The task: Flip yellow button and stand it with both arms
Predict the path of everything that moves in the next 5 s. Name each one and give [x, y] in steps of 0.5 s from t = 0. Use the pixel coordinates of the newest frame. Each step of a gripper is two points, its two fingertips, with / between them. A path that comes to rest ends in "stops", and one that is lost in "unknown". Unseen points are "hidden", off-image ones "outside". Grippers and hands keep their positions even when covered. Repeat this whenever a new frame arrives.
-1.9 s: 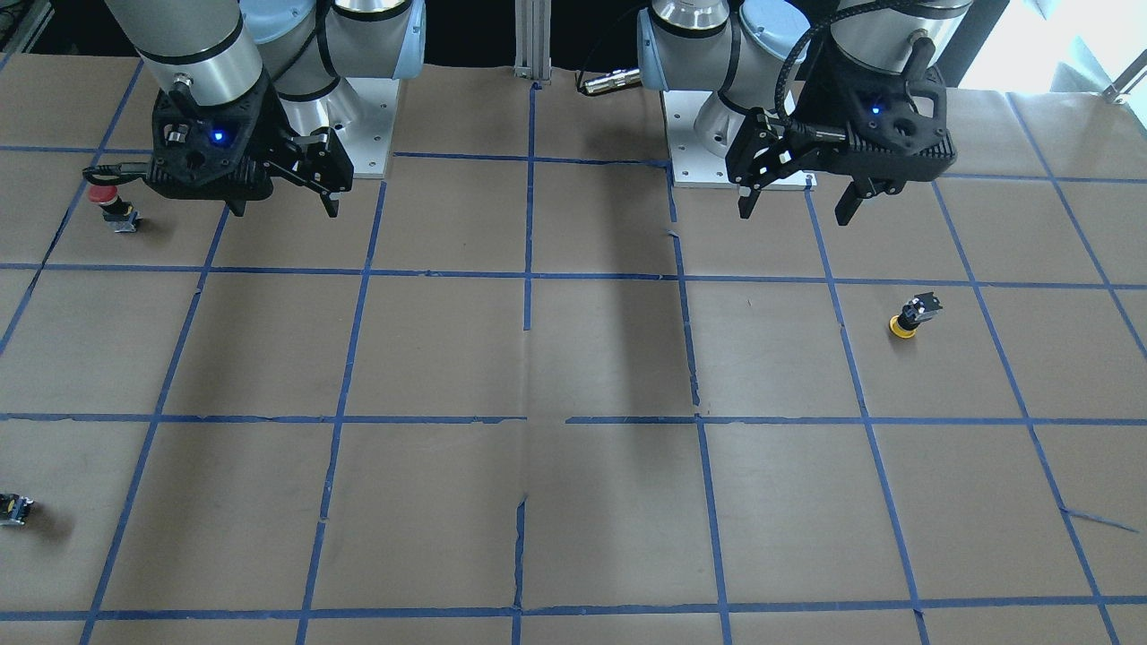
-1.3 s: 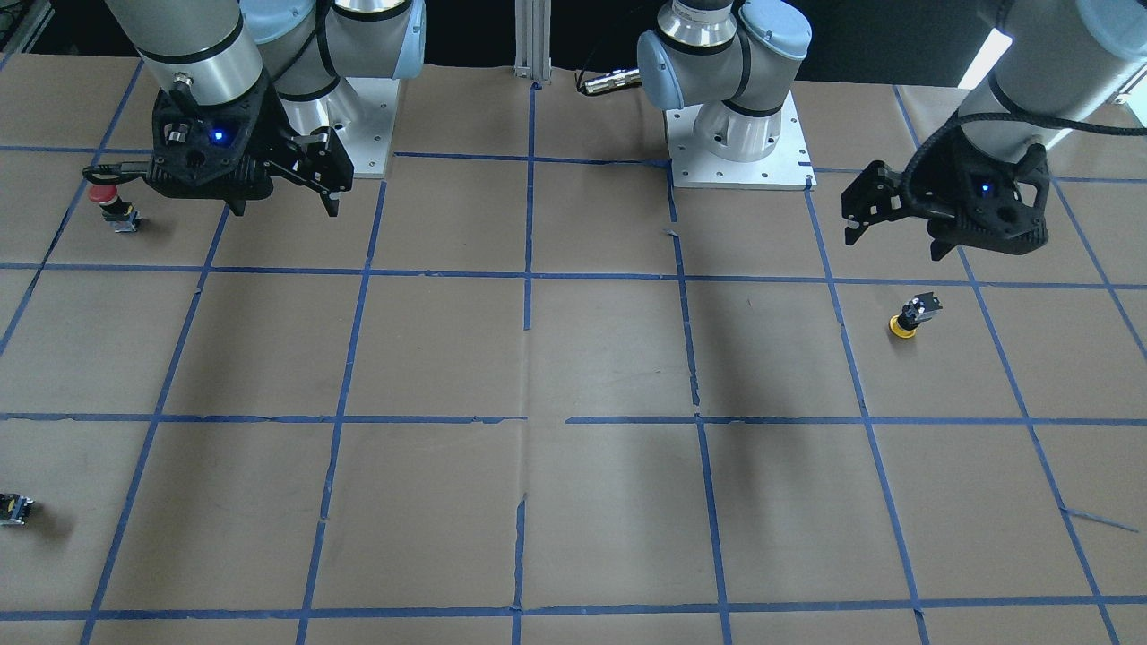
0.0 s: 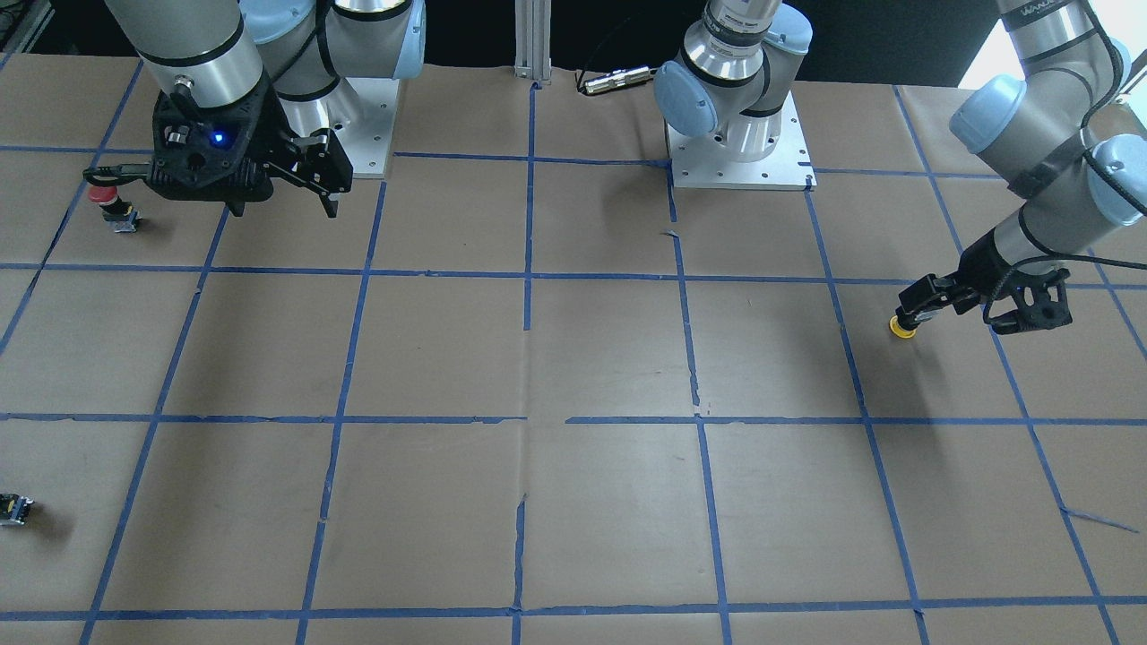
yellow push button: [916, 315] [916, 315] [910, 319] [899, 326] [888, 333] [788, 308] [667, 247] [575, 163] [543, 128] [534, 109] [534, 109]
robot's left gripper: [955, 307]/[902, 314] [946, 306]/[899, 316] [941, 308]/[899, 317] [934, 314]/[912, 317] [937, 331]/[913, 330] [810, 318]/[790, 308] [670, 266]/[658, 248] [579, 183]/[577, 155] [550, 133]/[554, 99] stops
robot's right gripper: [328, 211]/[243, 209] [324, 213]/[238, 209] [319, 217]/[234, 213] [311, 184]/[220, 182] [349, 172]/[266, 169] [382, 177]/[308, 172] [413, 188]/[361, 173] [418, 198]/[395, 168] [428, 184]/[422, 146] [443, 156]/[442, 119] [480, 153]/[473, 112]

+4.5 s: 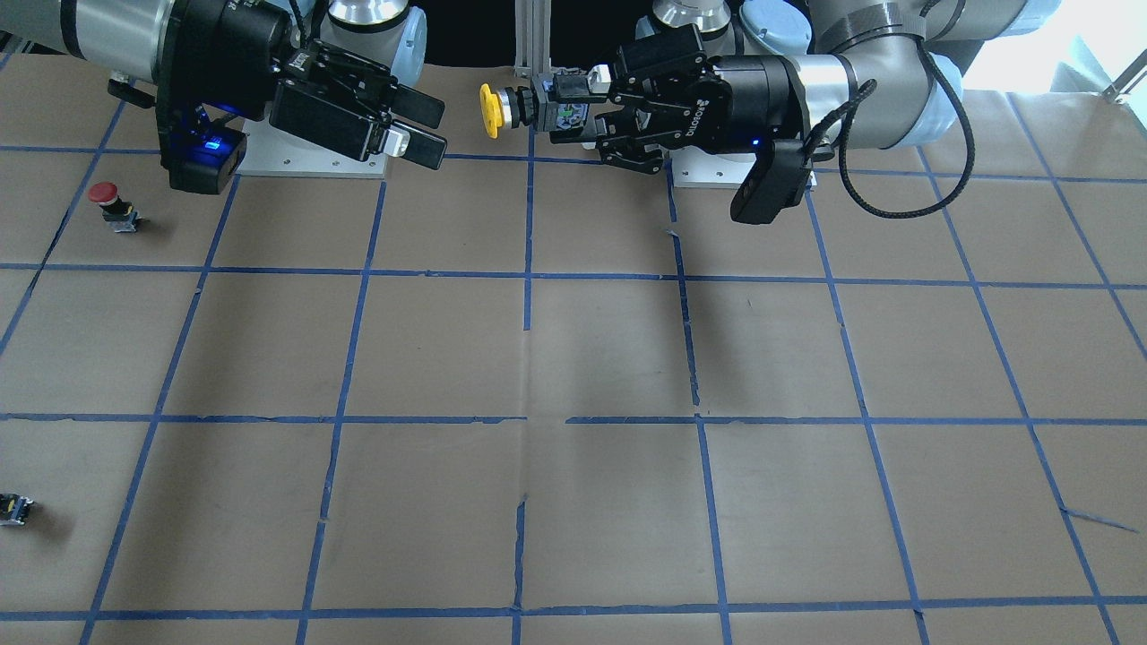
yellow push button: [534, 109] [534, 109] [534, 109] [534, 109] [533, 108] [503, 124] [418, 173] [330, 204] [240, 225] [149, 245] [87, 277]
robot's left gripper: [548, 133]/[553, 100] [548, 135]/[553, 102] [548, 134]/[553, 100] [548, 133]/[552, 100] [547, 132]/[551, 98] [553, 145]/[561, 85] [563, 163]/[561, 100] [588, 199]/[565, 155] [659, 230]/[601, 208] [799, 198]/[718, 202] [843, 195]/[757, 198]
robot's right gripper: [443, 156]/[442, 119] [480, 153]/[473, 112] [503, 139]/[493, 99] [509, 125]/[500, 96] [512, 117]/[507, 99] [506, 120]/[501, 103] [394, 181]/[398, 160] [316, 230]/[308, 214] [252, 241]/[225, 237] [154, 242]/[122, 248] [76, 261]/[42, 277]

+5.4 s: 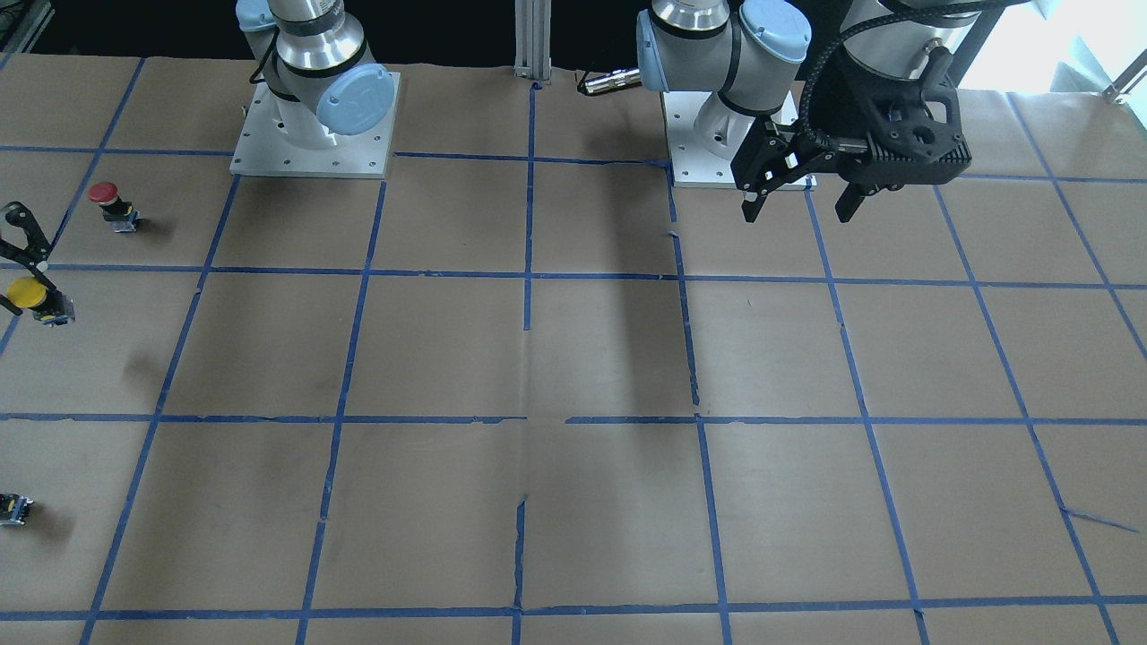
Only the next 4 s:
yellow push button: [39, 301] [51, 311] [63, 322] [74, 331] stops
robot's right gripper: [48, 286]/[18, 307] [50, 307]/[26, 330] [57, 309]/[37, 333] [74, 311]/[57, 335] [78, 298]/[47, 340] [49, 274]/outside [66, 223]/outside [178, 185]/[98, 197] [278, 202]/[199, 192]

